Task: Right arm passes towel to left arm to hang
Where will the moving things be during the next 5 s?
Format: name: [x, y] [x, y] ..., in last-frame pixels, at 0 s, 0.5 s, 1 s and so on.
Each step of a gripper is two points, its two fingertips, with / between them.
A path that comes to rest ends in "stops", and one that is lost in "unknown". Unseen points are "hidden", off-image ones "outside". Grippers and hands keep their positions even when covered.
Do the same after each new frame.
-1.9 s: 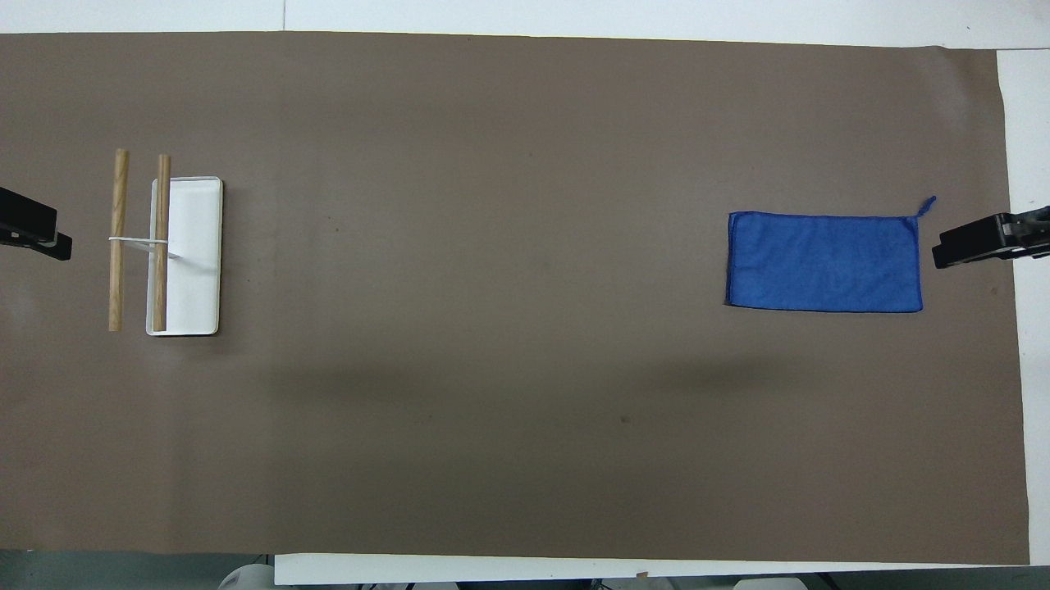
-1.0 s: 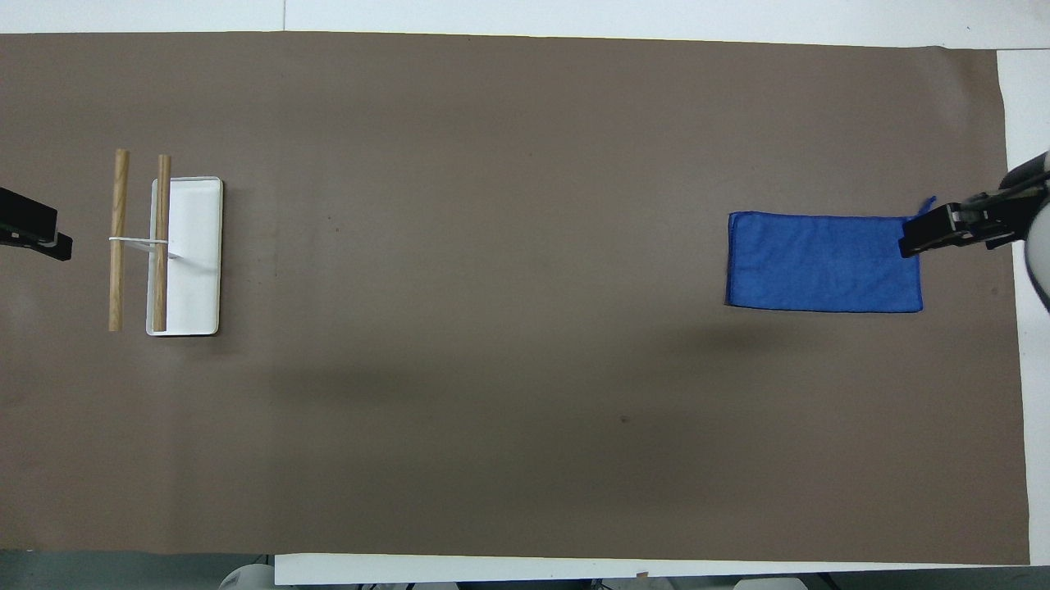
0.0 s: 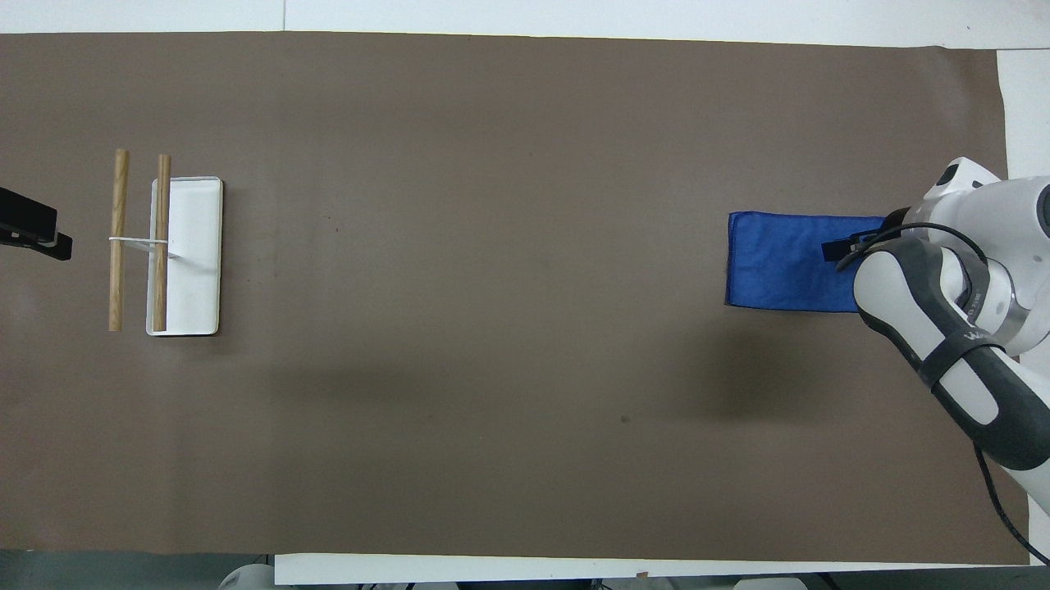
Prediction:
blue towel: [824, 262] [824, 262] [822, 261] [800, 268] [737, 277] [569, 280] [431, 273] [395, 280] [392, 283] stops
robot's left gripper: [59, 249]/outside [59, 249]/outside [59, 249]/outside [59, 249]/outside [59, 250]/outside [72, 241]/outside [185, 214]/[155, 295] [284, 258]/[287, 338] [280, 237]/[316, 308] [317, 245]/[354, 311] [321, 220]/[355, 274]
robot's right gripper: [883, 237]/[828, 250] [880, 240]/[827, 253] [862, 242]/[844, 247] [855, 254]/[853, 255] [771, 247]/[768, 246] [596, 244]/[594, 241] [456, 223]/[455, 219] [420, 232]/[418, 228] stops

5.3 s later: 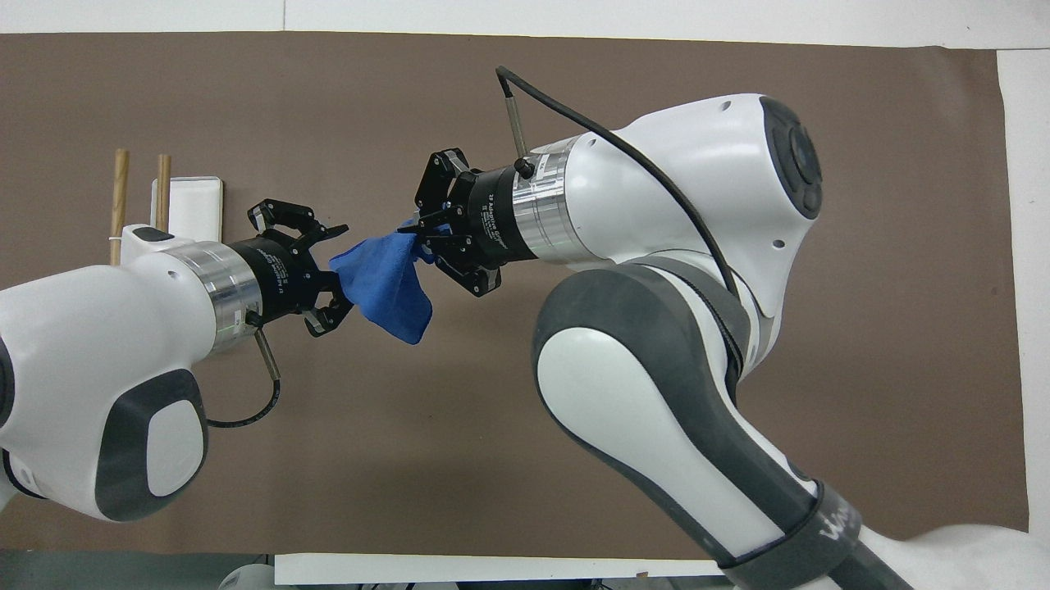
blue towel: [386, 284] [390, 283] [389, 284] [343, 261] [261, 236] [206, 221] [145, 194] [133, 193] [147, 199] [157, 202] [157, 202]
robot's left gripper: [338, 230]/[357, 268] [361, 253]/[361, 255] [358, 250]/[358, 252] [316, 231]/[316, 233] [207, 204]/[207, 205] [141, 187]/[141, 189] [36, 140]/[37, 142] [7, 158]/[8, 162] [14, 213]/[16, 218] outside [18, 157]/outside
robot's right gripper: [410, 238]/[409, 234] [409, 238]/[408, 234] [410, 242]/[405, 227] [459, 252]/[421, 178] [644, 238]/[579, 203] [942, 218]/[863, 221] [1048, 233]/[960, 236] stops

